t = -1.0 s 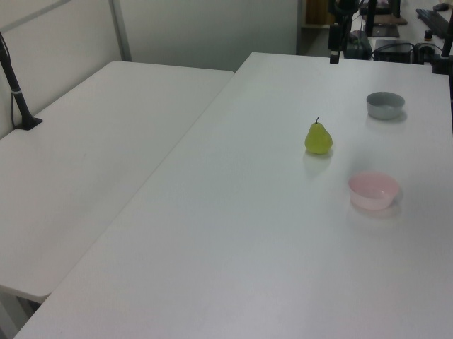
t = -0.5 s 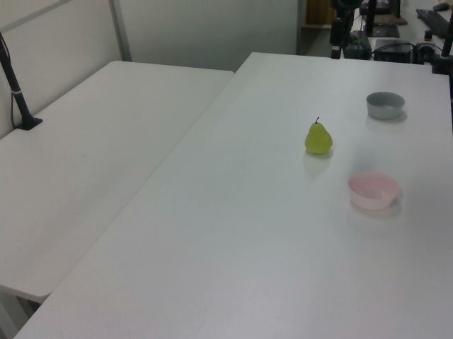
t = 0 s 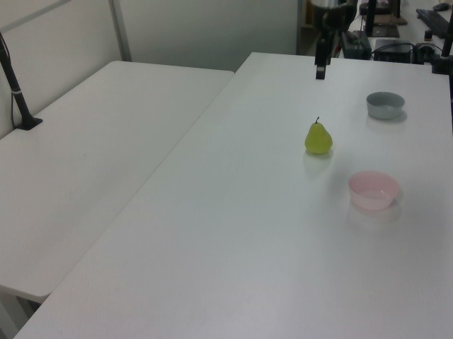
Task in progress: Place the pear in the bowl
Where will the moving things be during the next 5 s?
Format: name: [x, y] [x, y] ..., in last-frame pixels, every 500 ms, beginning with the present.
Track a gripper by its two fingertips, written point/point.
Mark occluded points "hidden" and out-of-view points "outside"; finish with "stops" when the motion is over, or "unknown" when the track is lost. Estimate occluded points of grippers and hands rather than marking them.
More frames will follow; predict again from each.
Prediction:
green pear: [319, 140] [319, 140] [319, 140] [319, 139] [318, 124] [321, 90] [331, 79] [348, 94] [365, 131] [375, 158] [372, 175]
gripper: [326, 66]/[321, 79] [322, 95]/[321, 110] [324, 119]/[324, 135] [321, 134]/[322, 148] [321, 130]/[322, 143] [326, 74]/[326, 85] [326, 76]/[328, 88] [345, 89]/[351, 102] [365, 124]/[376, 140] [375, 151]/[385, 166] [371, 168]/[380, 183]

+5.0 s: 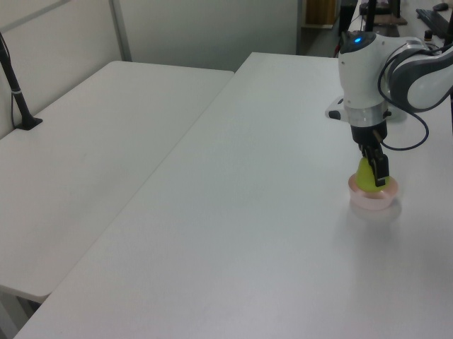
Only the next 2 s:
green pear: [372, 176] [374, 184] [379, 185] stops
gripper: [371, 169]/[380, 184] [372, 171]/[381, 188] [369, 163]/[381, 184] [368, 110]/[377, 129] [366, 53]/[364, 67]

